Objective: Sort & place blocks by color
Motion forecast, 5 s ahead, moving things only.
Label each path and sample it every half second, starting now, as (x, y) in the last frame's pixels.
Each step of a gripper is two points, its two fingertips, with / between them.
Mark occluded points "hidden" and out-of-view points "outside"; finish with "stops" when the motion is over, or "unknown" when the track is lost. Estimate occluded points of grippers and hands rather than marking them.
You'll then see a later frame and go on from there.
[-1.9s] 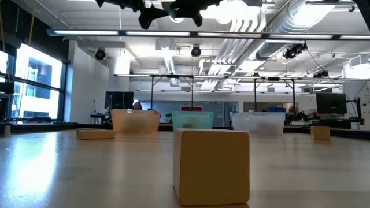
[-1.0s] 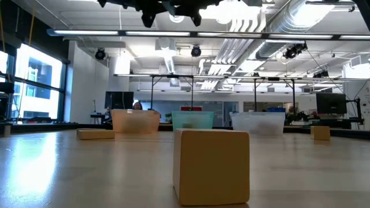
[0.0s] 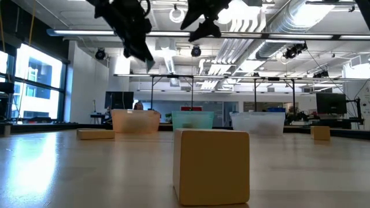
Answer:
green cube block: (149, 64) (145, 87) (142, 109) (140, 126) stops
yellow cube block: (320, 133) (320, 133) (320, 133) (320, 133) (320, 133) (320, 133) (320, 133) (320, 133) (316, 131) (261, 95) (226, 55)
robot's left gripper: (150, 62)/(151, 60) (144, 91)/(146, 89) (144, 108)/(146, 108) (141, 108)/(144, 109) (140, 108)/(145, 109) (142, 98)/(148, 99) (151, 78)/(157, 78) (153, 75)/(158, 75) (153, 75)/(159, 75) (163, 74)/(168, 71) (183, 56)/(184, 46)
robot's right gripper: (182, 30)/(189, 41) (200, 44)/(211, 51) (230, 52)/(244, 53) (240, 62)/(255, 60) (269, 83)/(283, 77) (295, 91)/(315, 86) (307, 115)/(333, 114) (311, 132)/(335, 133) (309, 135)/(319, 136) (255, 99)/(263, 101) (225, 57)/(229, 62)

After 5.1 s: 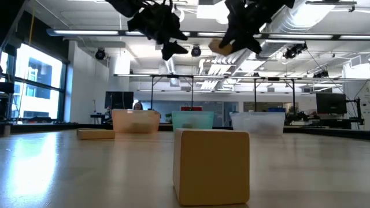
yellow cube block: (220, 47) (210, 26) (208, 21) (208, 18) (195, 53) (193, 87) (192, 100) (190, 111) (187, 125) stops
robot's left gripper: (187, 51)/(187, 40) (201, 36)/(199, 23) (206, 25)/(205, 11) (207, 20)/(206, 14) (193, 53)/(194, 50) (190, 87)/(192, 84) (189, 103)/(191, 101) (187, 110)/(191, 107) (182, 110)/(188, 105) (181, 98)/(187, 92) (189, 67)/(193, 59)
robot's right gripper: (220, 49)/(223, 54) (208, 28)/(210, 33) (206, 21)/(207, 27) (205, 20)/(206, 26) (208, 29)/(213, 41) (211, 35)/(216, 46) (212, 38)/(218, 49) (216, 41)/(222, 53) (235, 41)/(245, 56) (284, 36)/(296, 53) (346, 33)/(350, 48)

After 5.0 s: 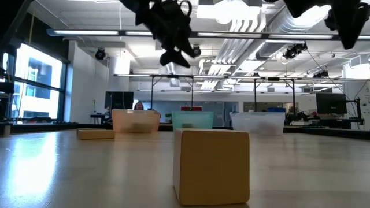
green cube block: hidden hidden hidden hidden hidden (367, 96) (305, 76) (237, 49) (217, 30) (214, 16) (206, 2)
robot's left gripper: (189, 67)/(193, 59) (198, 48)/(202, 36) (204, 41)/(207, 26) (203, 42)/(207, 28) (203, 42)/(207, 28) (199, 46)/(203, 35) (189, 47)/(191, 38) (180, 49)/(182, 39) (181, 39)/(182, 31) (187, 22)/(185, 10) (198, 7)/outside
robot's right gripper: (346, 33)/(350, 48) outside outside outside outside outside (293, 64)/(298, 72) (228, 41)/(231, 49) (215, 26)/(217, 33) (215, 15)/(215, 21) outside/(209, 5)

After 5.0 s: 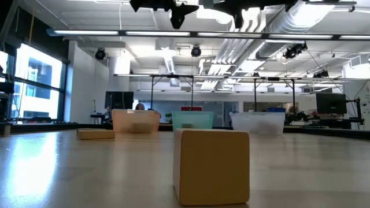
green cube block: (206, 2) (204, 1) (201, 3) (200, 3) (194, 17) (175, 51) (153, 90) (149, 95) (145, 101) (142, 112) (139, 125)
robot's left gripper: (198, 7)/outside (201, 4)/outside (203, 6)/outside (202, 6)/outside (198, 15)/(197, 10) (169, 58)/(170, 56) (152, 90)/(154, 88) (143, 101)/(145, 100) (143, 102)/(145, 101) (146, 101)/(149, 100) (145, 101)/(150, 100)
robot's right gripper: outside/(209, 5) outside/(207, 2) (201, 1)/(201, 6) (200, 1)/(201, 6) (200, 4)/(203, 17) (201, 10)/(205, 25) (201, 11)/(206, 26) (201, 11)/(206, 26) (201, 11)/(206, 26) (201, 11)/(206, 26) (202, 14)/(207, 29)

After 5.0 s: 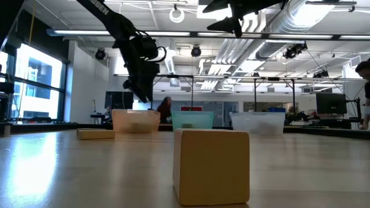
robot's left gripper: (145, 101)/(150, 100) (145, 96)/(150, 95) (142, 79)/(146, 77) (125, 60)/(130, 55) (104, 69)/(110, 63) (89, 82)/(96, 77) (100, 95)/(91, 92) (97, 109)/(85, 109) (93, 124)/(81, 125) (91, 134)/(80, 136) (87, 134)/(82, 134)
robot's right gripper: (202, 14)/(207, 29) (202, 16)/(208, 30) (192, 18)/(198, 32) (187, 16)/(192, 32) (188, 17)/(192, 32) (195, 32)/(199, 47) (197, 33)/(201, 47) (197, 30)/(200, 45) (197, 30)/(200, 45) (199, 32)/(201, 47) (199, 33)/(202, 48)

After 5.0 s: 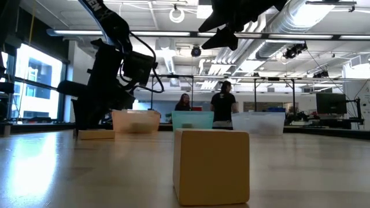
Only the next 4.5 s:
flat wooden block: (90, 133) (94, 118) (109, 95) (149, 57) (179, 26) (188, 10) (190, 5) (194, 12) (206, 41) (220, 65)
robot's left gripper: (87, 134)/(82, 134) (91, 124)/(87, 122) (102, 105)/(99, 102) (147, 69)/(146, 63) (180, 39)/(179, 33) (192, 19)/(192, 12) (194, 15)/(194, 8) (194, 18)/(195, 5) (182, 46)/(186, 36) (163, 71)/(167, 66)
robot's right gripper: (199, 33)/(202, 48) (199, 28)/(201, 44) (194, 13)/(195, 32) (194, 9)/(195, 30) outside/(185, 10) outside/(185, 9) outside/(185, 4) (186, 0)/(186, 8) (199, 38)/(201, 43) (217, 66)/(221, 68)

